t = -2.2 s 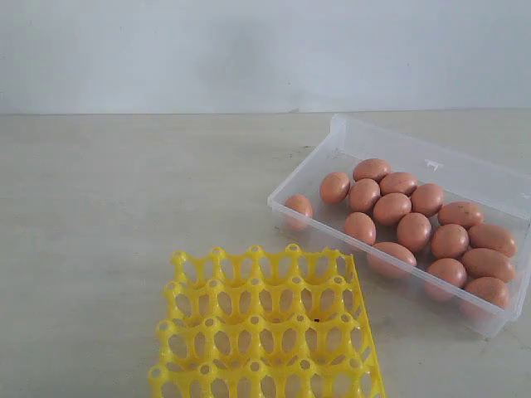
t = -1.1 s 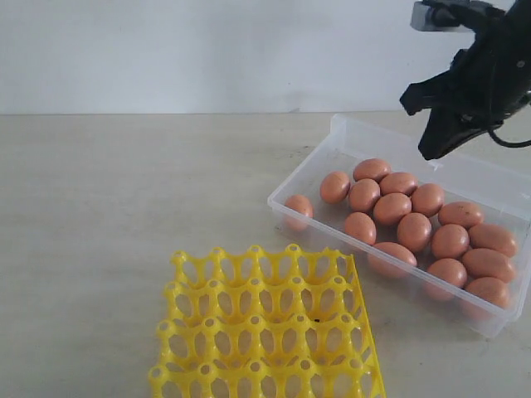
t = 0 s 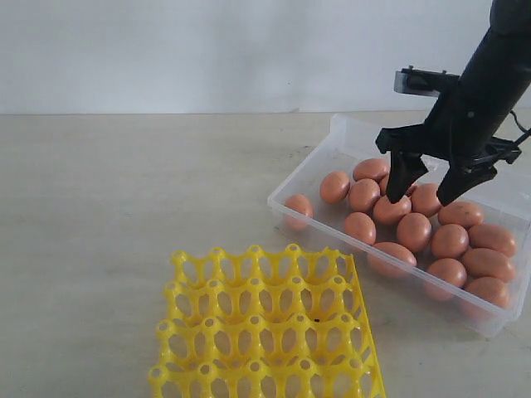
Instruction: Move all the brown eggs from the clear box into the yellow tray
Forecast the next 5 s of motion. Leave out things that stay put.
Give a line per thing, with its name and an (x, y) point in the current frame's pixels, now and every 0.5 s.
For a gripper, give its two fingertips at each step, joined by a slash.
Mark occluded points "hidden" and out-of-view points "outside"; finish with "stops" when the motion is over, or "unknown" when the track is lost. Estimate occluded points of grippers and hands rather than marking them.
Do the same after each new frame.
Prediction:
brown egg: (414, 231) (410, 235) (410, 234) (388, 189) (349, 141) (219, 169) (191, 217) hidden hidden hidden hidden
brown egg: (363, 196) (363, 196) (362, 195) (363, 196) (365, 199) (365, 199) (355, 199) (353, 199) (356, 201) (361, 204) (363, 206)
robot's right gripper: (390, 198)/(435, 201) (383, 234)/(427, 238) (388, 239)/(419, 241) (387, 184)/(418, 185) (320, 140)/(343, 136) (193, 189)/(214, 165) (164, 204)/(203, 183) (161, 258)/(197, 234) (155, 272)/(189, 246) (155, 279)/(188, 252) (155, 279)/(188, 252)

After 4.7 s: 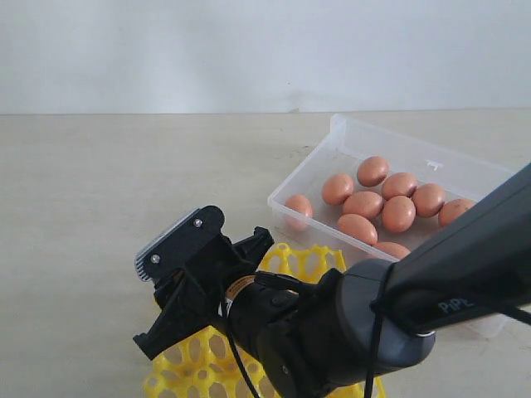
brown egg: (398, 214) (398, 214) (398, 214) (398, 214) (398, 214) (399, 214) (400, 213) (405, 218) (407, 234) (410, 240) (412, 242)
brown egg: (427, 200) (427, 200) (427, 200) (427, 200) (427, 200) hidden hidden hidden hidden (406, 187) hidden
brown egg: (399, 186) (399, 186) (399, 186) (399, 186) (399, 186) (398, 186) (394, 186) (387, 185) (376, 180) (377, 181) (382, 185)
brown egg: (373, 171) (373, 171) (373, 171) (373, 171) (373, 171) (372, 171) (372, 171) (367, 168) (358, 163) (360, 163) (366, 168)
robot's right gripper: (155, 279)/(188, 252) (154, 280)/(189, 251) (148, 273)/(190, 237) (287, 137)/(313, 131) (379, 171)/(409, 164) (384, 217)/(419, 220) (380, 211)/(416, 218) (384, 199)/(420, 207) (382, 209)/(417, 207) (412, 239)/(437, 221) (395, 235)/(419, 217)

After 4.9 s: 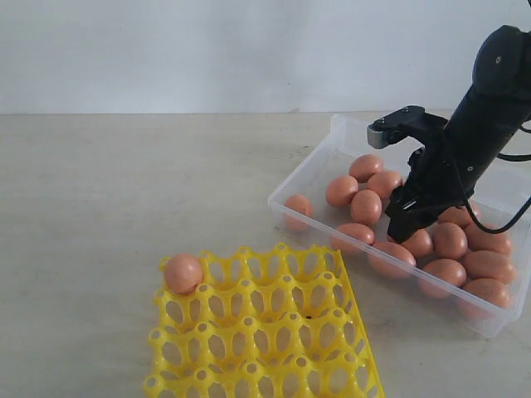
brown egg: (412, 241) (412, 243) (413, 245) (411, 243) (385, 193) (354, 124) hidden (162, 207) (205, 230) (222, 240) (218, 245)
brown egg: hidden hidden hidden (389, 194) hidden (404, 204) (398, 208) hidden (390, 204) stops
brown egg: (384, 184) (374, 190) (363, 197) (361, 204) (364, 207) (357, 205) (354, 205) hidden (355, 206) stops
brown egg: (366, 167) (367, 171) (368, 175) (371, 178) (370, 178) (356, 175) (334, 171) hidden (344, 182) stops
brown egg: (341, 191) (337, 189) (334, 188) (331, 187) (324, 191) (316, 197) (316, 197) hidden (316, 197) stops
brown egg: (366, 207) (352, 210) (338, 214) (331, 216) (331, 217) (330, 218) (330, 218) hidden (330, 218) stops
robot's right gripper: (393, 236)/(418, 219) (397, 233)/(421, 214) (392, 253)/(415, 235) (391, 256)/(410, 242) (372, 193)/(395, 184) (326, 123)/(358, 117) outside (150, 218)/(174, 199) (198, 245)/(224, 224) (203, 265)/(228, 244) (196, 268)/(219, 245)

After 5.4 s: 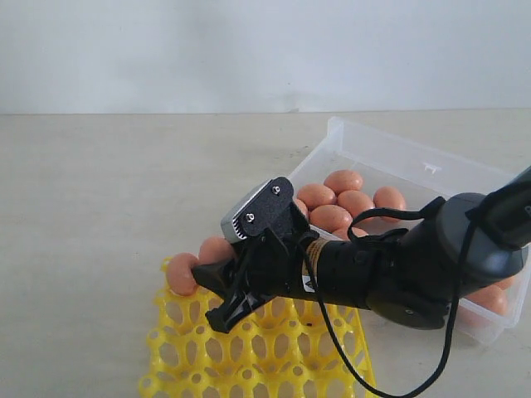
brown egg: (217, 256) (220, 266) (223, 275) stops
brown egg: (390, 204) (390, 204) (390, 204) (390, 204) (390, 204) (391, 192) (394, 161) (396, 143) hidden (238, 231) (253, 249)
brown egg: (355, 206) (355, 206) (355, 206) (355, 206) (355, 205) (354, 204) (353, 201) (357, 202) (365, 206) hidden (373, 223)
brown egg: (344, 182) (344, 182) (344, 182) (344, 182) (343, 182) (342, 181) (342, 178) (345, 181) (355, 191) (361, 198) (361, 199)
robot's right gripper: (195, 272)/(219, 249) (192, 272)/(218, 246) (327, 102)/(337, 101) (374, 182)/(403, 178) (371, 193)/(403, 187) (369, 215)/(401, 210) (372, 211)/(397, 208) (413, 3)/(449, 7) (247, 154)/(269, 142) (217, 251)/(239, 232) (232, 263)/(254, 244)

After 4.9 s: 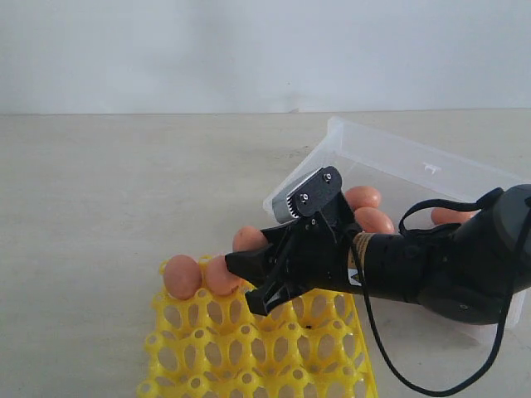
brown egg: (251, 246) (261, 259) (261, 259) (263, 264) stops
brown egg: (373, 223) (373, 223) (373, 223) (373, 223) hidden (373, 223) (373, 224) (375, 225) (377, 225) (364, 204) (342, 170)
robot's right gripper: (229, 259)/(252, 241) (241, 273)/(263, 253) (242, 274)/(264, 254) (237, 278)/(265, 249) (229, 233)/(260, 211) (362, 85)/(365, 85) (390, 186)/(398, 183) (354, 219)/(383, 205) (358, 231)/(379, 218) (357, 215)/(379, 205) outside

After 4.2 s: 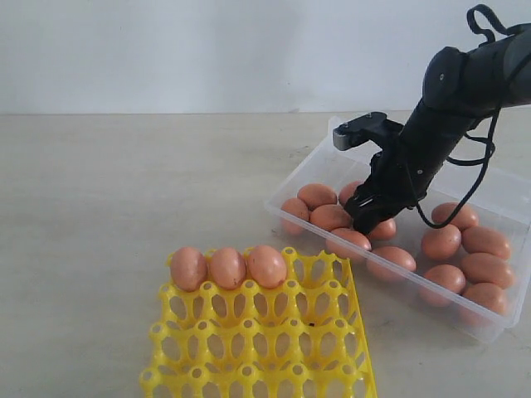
brown egg: (377, 225) (355, 190) (333, 156) (310, 122) (309, 172) (307, 221) (307, 253) (308, 257) (311, 266) stops
brown egg: (357, 195) (360, 201) (363, 208) (367, 214) (368, 215) (369, 215) (369, 216) hidden hidden (369, 216) (369, 216)
robot's right gripper: (359, 230)/(378, 218) (350, 148)/(375, 141) outside (293, 121)/(317, 113) (294, 204)/(319, 192) (284, 245)/(307, 232) (291, 261)/(314, 246) (292, 264)/(314, 247) (289, 266)/(316, 245) (302, 159)/(335, 148) (392, 155)/(412, 147)

